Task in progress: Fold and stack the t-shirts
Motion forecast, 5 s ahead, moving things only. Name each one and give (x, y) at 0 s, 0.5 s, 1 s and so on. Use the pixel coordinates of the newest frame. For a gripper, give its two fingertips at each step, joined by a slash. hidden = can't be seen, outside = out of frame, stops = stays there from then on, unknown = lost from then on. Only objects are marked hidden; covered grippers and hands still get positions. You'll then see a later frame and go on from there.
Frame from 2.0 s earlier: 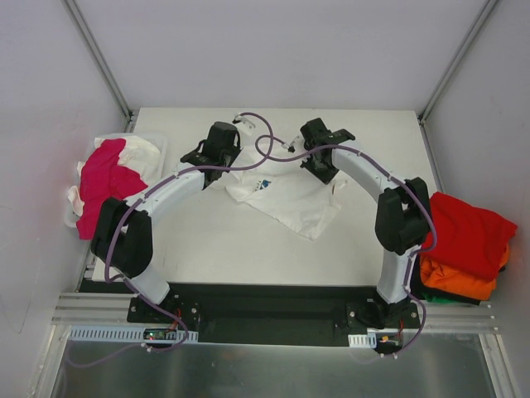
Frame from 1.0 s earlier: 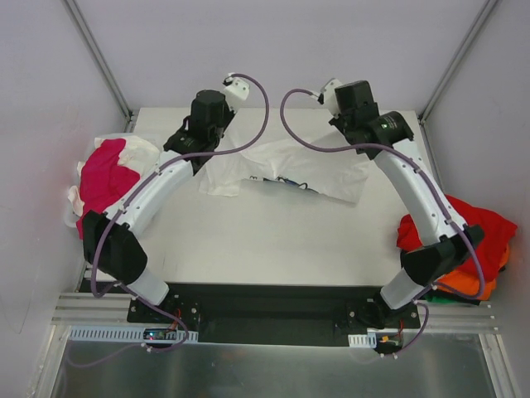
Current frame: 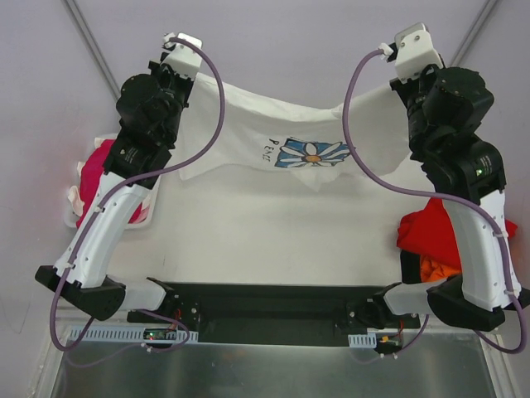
white t-shirt with daisy print: (291, 133) (298, 141) (302, 141) (312, 143) (311, 145) (303, 148) (300, 152) (298, 161) (298, 167) stops
robot's left gripper: (173, 64)/(174, 64) (164, 63)/(165, 63) (156, 71)/(157, 71) (169, 91)/(169, 91) (147, 87)/(148, 87) (121, 92)/(122, 92) (111, 99)/(112, 99) (105, 108)/(106, 108) (154, 99)/(154, 100) (163, 103)/(163, 103) (169, 100)/(170, 101)
robot's right gripper: (432, 72)/(432, 72) (465, 37)/(465, 37) (459, 25)/(459, 25) (466, 14)/(466, 14) (479, 6)/(479, 6) (483, 8)/(483, 8) outside outside (447, 19)/(447, 19) (417, 47)/(417, 47) (423, 46)/(423, 46)

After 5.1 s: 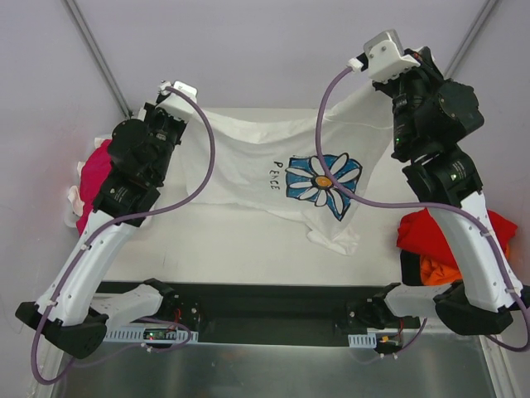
white t-shirt with daisy print: (295, 166) (301, 152) (308, 143) (313, 140) (316, 138) (320, 136) (314, 133) (299, 141) (290, 156) (283, 168) (281, 170)
robot's left gripper: (170, 100)/(171, 101) (163, 91)/(164, 91) (157, 86)/(158, 86) (156, 84)/(157, 84) (154, 80)/(155, 81) (154, 80)/(154, 80) (154, 70)/(155, 70) (162, 71)/(163, 71) (181, 93)/(182, 93) (193, 107)/(193, 107) (196, 99)/(196, 99)
robot's right gripper: (424, 47)/(424, 47) (435, 33)/(435, 33) (466, 25)/(466, 25) (485, 17)/(485, 17) (474, 16)/(474, 16) (477, 13)/(477, 13) outside (428, 7)/(428, 7) (397, 61)/(397, 61) (377, 95)/(377, 95) (366, 93)/(366, 93)

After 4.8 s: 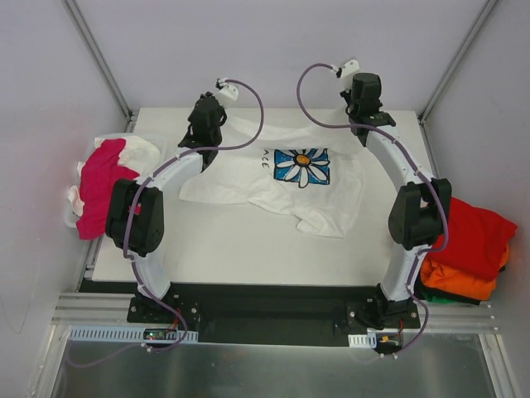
white t-shirt with daisy print: (282, 170) (278, 169) (278, 172) (278, 172) (278, 172) (278, 172) (278, 172) (278, 172) (280, 175) (285, 183) (290, 191)
robot's left gripper: (196, 105)/(196, 105) (182, 85)/(200, 93) (181, 104)/(205, 118) (196, 150)/(215, 170) (191, 154)/(210, 173) (185, 152)/(205, 171) (187, 154)/(207, 173) (188, 155)/(207, 174) (188, 157)/(207, 176) stops
robot's right gripper: (368, 99)/(368, 99) (356, 87)/(377, 77) (349, 119)/(372, 106) (333, 185)/(348, 168) (320, 227)/(328, 208) (324, 246)/(329, 231) (328, 243)/(333, 229) (328, 240)/(332, 230) (331, 233)/(331, 233) (343, 240)/(343, 240) (349, 244)/(349, 243)

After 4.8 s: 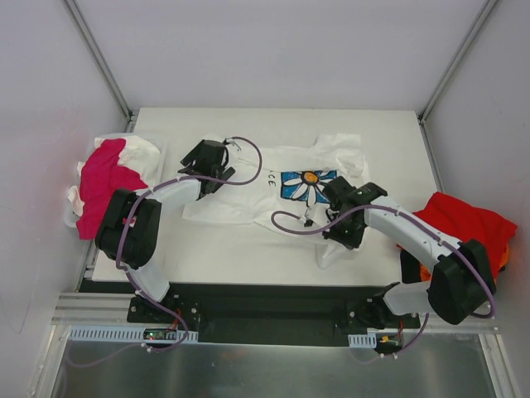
robot's left gripper: (191, 160)/(209, 178) (192, 160)/(210, 178) (192, 160)/(210, 178) (191, 162)/(209, 180) (189, 161)/(207, 179) (194, 162)/(212, 180) (198, 167)/(215, 185) (198, 168)/(215, 186) (201, 159)/(218, 176) stops
robot's right gripper: (349, 248)/(349, 247) (341, 227)/(342, 224) (341, 235)/(342, 232) (346, 247)/(348, 241) (345, 241)/(348, 232) (352, 219)/(356, 209) (353, 221)/(358, 209) (336, 232)/(342, 214) (331, 254)/(335, 237) (328, 260)/(331, 243) (330, 253)/(333, 237)

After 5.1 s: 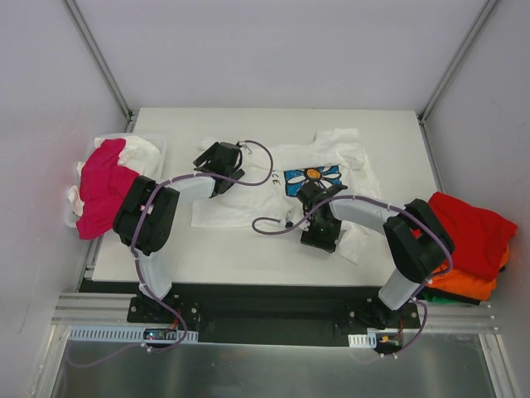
robot's right gripper: (330, 251)/(333, 236) (334, 244)/(338, 230) (336, 235)/(336, 234) (337, 241)/(337, 241) (332, 256)/(332, 256) (327, 265)/(327, 263) (333, 269)/(336, 251) (344, 253)/(350, 233) (347, 239)/(357, 217) (353, 223)/(363, 202) (354, 222)/(365, 201)

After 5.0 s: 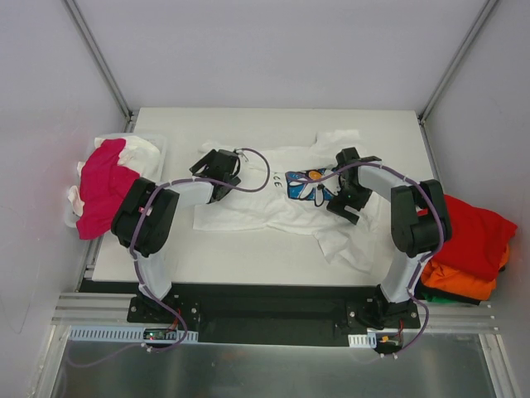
white t-shirt with daisy print: (301, 196) (301, 195) (299, 189) (298, 184) (295, 181) stops
robot's left gripper: (198, 168)/(214, 186) (199, 157)/(215, 175) (192, 149)/(208, 167) (195, 137)/(210, 155) (193, 131)/(208, 150) (210, 133)/(226, 155) (199, 168)/(215, 189) (202, 172)/(217, 193) (203, 171)/(218, 191) (203, 171)/(218, 191) (200, 179)/(215, 199)
robot's right gripper: (354, 222)/(365, 201) (354, 222)/(365, 201) (355, 214)/(366, 193) (355, 211)/(366, 189) (350, 211)/(360, 189) (338, 223)/(348, 197) (351, 250)/(361, 223) (355, 266)/(363, 239) (356, 266)/(363, 242) (356, 265)/(363, 246) (358, 261)/(363, 246)

